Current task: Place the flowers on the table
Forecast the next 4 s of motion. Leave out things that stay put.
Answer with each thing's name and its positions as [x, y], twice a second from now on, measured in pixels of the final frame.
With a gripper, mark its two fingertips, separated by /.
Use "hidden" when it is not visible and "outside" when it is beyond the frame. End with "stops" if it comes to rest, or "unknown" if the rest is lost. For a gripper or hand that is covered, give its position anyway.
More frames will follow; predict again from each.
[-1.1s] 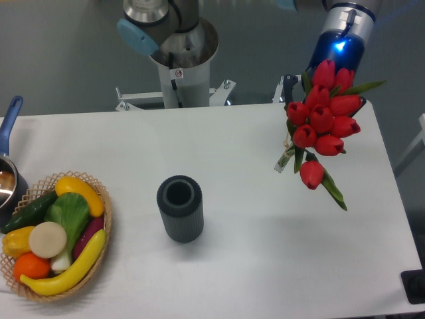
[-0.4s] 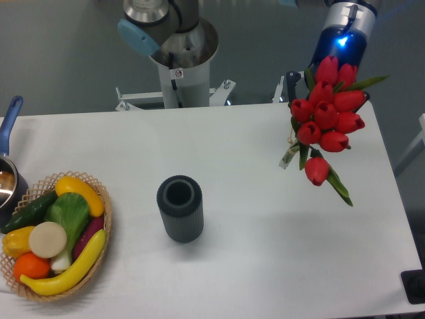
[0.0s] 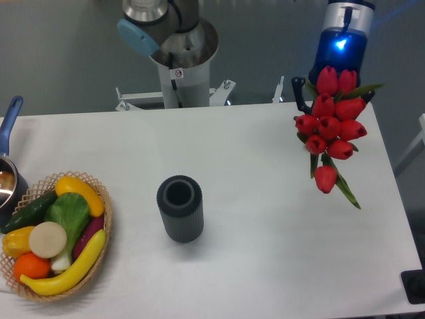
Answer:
red tulip bouquet: [331, 128] [332, 138] [323, 163] [317, 182] [314, 191] [303, 192] [278, 183] stops
gripper: [330, 142]/[308, 137] [346, 130]/[327, 128] [333, 152]/[317, 148] [328, 171]/[313, 166] [326, 179]/[312, 173] [330, 184]/[305, 174] [344, 184]/[308, 170] [382, 170]/[337, 160] [393, 136]/[354, 115]

